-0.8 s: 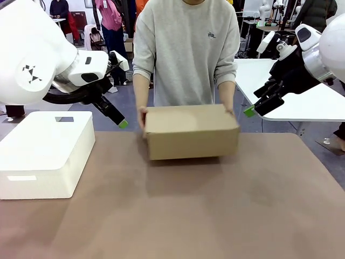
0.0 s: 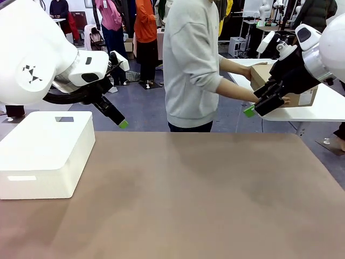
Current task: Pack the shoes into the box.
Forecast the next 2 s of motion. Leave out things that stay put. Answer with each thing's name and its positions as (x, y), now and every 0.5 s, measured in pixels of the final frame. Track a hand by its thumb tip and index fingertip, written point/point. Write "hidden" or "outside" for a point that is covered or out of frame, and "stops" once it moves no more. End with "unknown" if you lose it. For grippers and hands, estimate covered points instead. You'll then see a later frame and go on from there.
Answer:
brown cardboard box: (284, 86) (283, 90) (282, 93) stops
hand on the left: (278, 90)/(289, 98) (276, 93)/(284, 100) (274, 96)/(279, 103) (218, 119)/(214, 127) (201, 134)/(196, 142)
hand on the right: (267, 63)/(269, 71) (258, 67)/(256, 74) (248, 71)/(244, 77) outside outside

